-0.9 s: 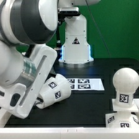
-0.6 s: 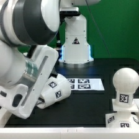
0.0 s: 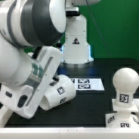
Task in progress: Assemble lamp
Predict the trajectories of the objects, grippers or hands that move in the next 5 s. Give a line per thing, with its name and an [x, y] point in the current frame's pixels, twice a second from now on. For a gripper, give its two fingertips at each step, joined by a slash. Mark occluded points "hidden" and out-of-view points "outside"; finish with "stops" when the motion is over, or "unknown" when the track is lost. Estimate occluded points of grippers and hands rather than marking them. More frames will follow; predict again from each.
white lamp shade: [58, 92] [58, 88] [52, 85] [51, 84] [54, 82] [58, 56] [61, 48] [79, 48] [100, 48] [122, 48] [120, 62]
white lamp bulb: [126, 87] [126, 87] [126, 87] [126, 87] [126, 87] [126, 87] [126, 87] [126, 87] [126, 87] [126, 88] [122, 88]
white lamp base: [124, 116] [124, 116] [124, 116] [124, 116] [124, 116] [124, 116] [124, 116] [124, 117] [124, 117] [124, 117] [120, 117]
gripper: [48, 97]/[56, 82] [52, 87]/[54, 82] [52, 76]/[53, 73] [51, 72]/[52, 71] [56, 68]/[56, 67] [57, 52]/[58, 51] [65, 37]/[66, 36] [96, 30]/[97, 29] [103, 29]/[103, 29] [122, 42]/[122, 42] [119, 54]/[119, 54]

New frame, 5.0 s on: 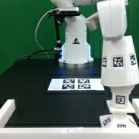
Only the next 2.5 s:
white lamp shade: [120, 62] [120, 68] [120, 77] [119, 88] [118, 91] [118, 91]
white lamp bulb: [122, 88] [121, 88] [121, 87] hidden [119, 87] [119, 87]
white lamp base: [120, 117] [120, 117] [119, 117] [117, 117] stops
gripper: [119, 54]/[119, 54] [122, 60]/[123, 60] [123, 67]/[123, 67] [121, 66]/[125, 61] [114, 46]/[119, 41] [95, 48]/[101, 42]

